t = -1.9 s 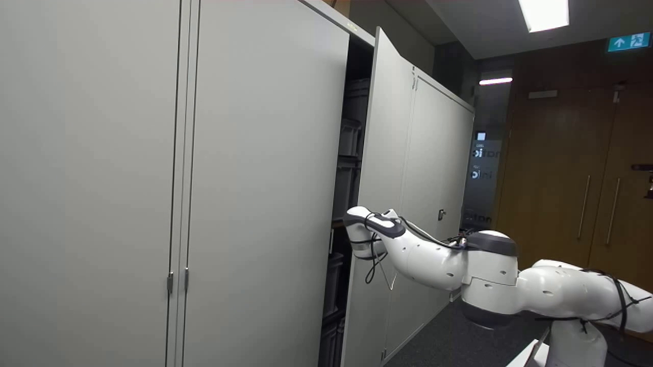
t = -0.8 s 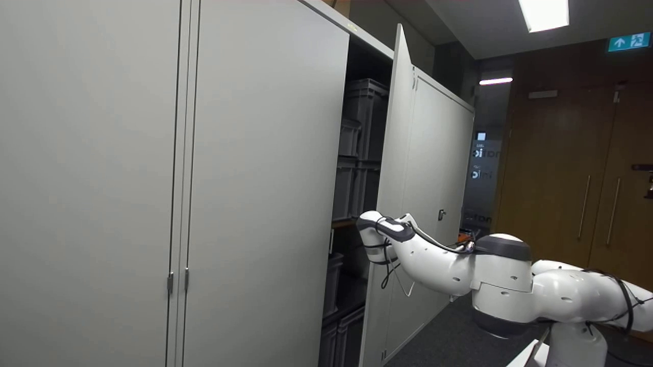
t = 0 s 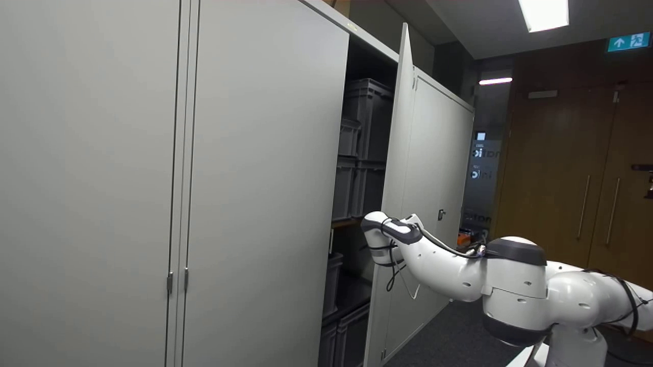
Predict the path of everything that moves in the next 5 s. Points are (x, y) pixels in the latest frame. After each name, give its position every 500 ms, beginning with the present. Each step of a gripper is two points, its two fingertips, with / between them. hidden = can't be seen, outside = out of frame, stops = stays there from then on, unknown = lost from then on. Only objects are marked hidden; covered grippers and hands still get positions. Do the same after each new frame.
grey metal cabinet door: (387, 233) (388, 234) (390, 234) (391, 234) (393, 234) (394, 234) (397, 235) (399, 236) stops
gripper: (397, 224)/(378, 221) (399, 223)/(381, 220) (403, 224)/(384, 220) (406, 225)/(387, 221) (409, 225)/(390, 222) (413, 226)/(393, 222) (416, 227)/(396, 223) (419, 227)/(400, 223) (424, 228)/(404, 224) (427, 229)/(407, 224) (430, 230)/(410, 225)

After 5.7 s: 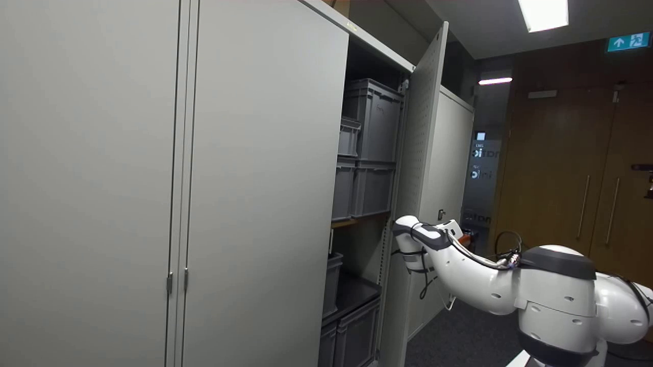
grey metal cabinet door: (406, 236) (407, 236) (409, 236) (412, 237) (414, 237) (417, 238) (420, 238) (420, 238) (422, 238) (426, 238) (429, 238)
gripper: (435, 230)/(415, 224) (438, 230)/(418, 225) (442, 231)/(421, 225) (445, 232)/(425, 226) (450, 233)/(429, 227) (457, 234)/(436, 228) (462, 235)/(441, 228) (463, 235)/(442, 227) (466, 235)/(445, 227) (473, 235)/(452, 227) (479, 236)/(458, 228)

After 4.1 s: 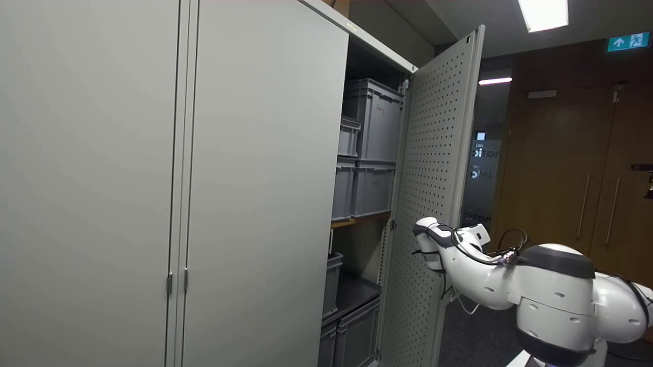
grey metal cabinet door: (422, 238) (426, 238) (429, 238) (431, 238) (432, 238) (434, 238) (436, 238) (436, 238) (436, 238) stops
gripper: (467, 235)/(446, 228) (474, 235)/(452, 227) (480, 236)/(458, 228) (482, 236)/(460, 228) (485, 236)/(463, 228) (488, 236)/(467, 228) (490, 236)/(469, 228) (492, 237)/(470, 228) (491, 237)/(469, 229) (482, 236)/(461, 228) (474, 236)/(453, 228)

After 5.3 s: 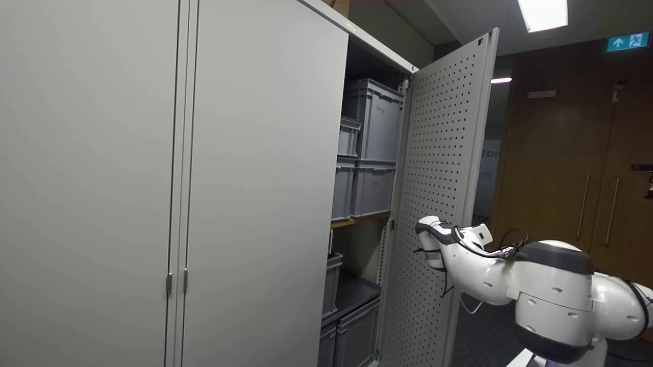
gripper: (470, 235)/(449, 228) (462, 235)/(441, 228) (456, 234)/(436, 227) (449, 233)/(428, 226) (436, 227)/(416, 219) (421, 220)/(403, 210) (404, 216)/(389, 203) (390, 216)/(377, 200) (388, 218)/(375, 202) (381, 215)/(368, 198) (380, 225)/(366, 210)

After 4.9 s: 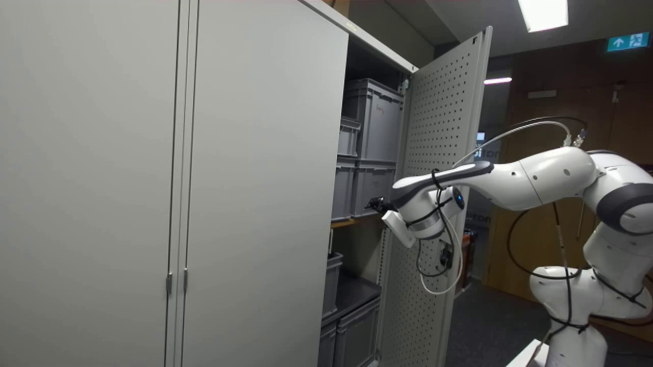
gripper: (379, 224)/(366, 208) (386, 235)/(371, 223) (400, 242)/(383, 237) (412, 239)/(394, 238) (422, 231)/(403, 231) (428, 228)/(408, 228) (431, 225)/(412, 226) (433, 224)/(413, 224) (433, 223)/(414, 223) (437, 228)/(417, 228) (444, 230)/(424, 231)

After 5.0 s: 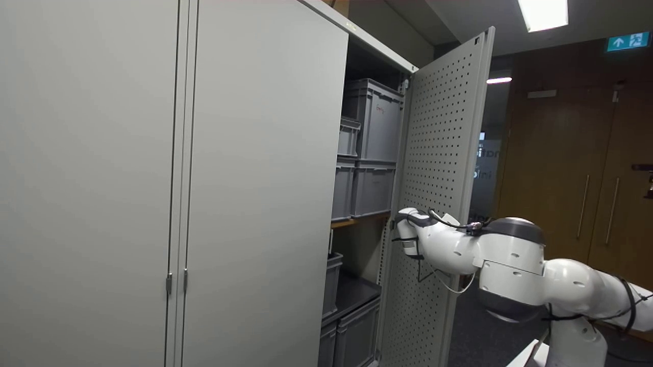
grey metal cabinet door: (428, 238) (428, 238) (432, 238) (436, 238) (439, 238) (441, 238) (442, 238) stops
gripper: (444, 230)/(424, 231) (446, 229)/(426, 230) (454, 231)/(434, 231) (464, 233)/(443, 232) (470, 233)/(450, 233) (474, 234)/(453, 233) (478, 235)/(457, 234) (483, 235)/(462, 234) stops

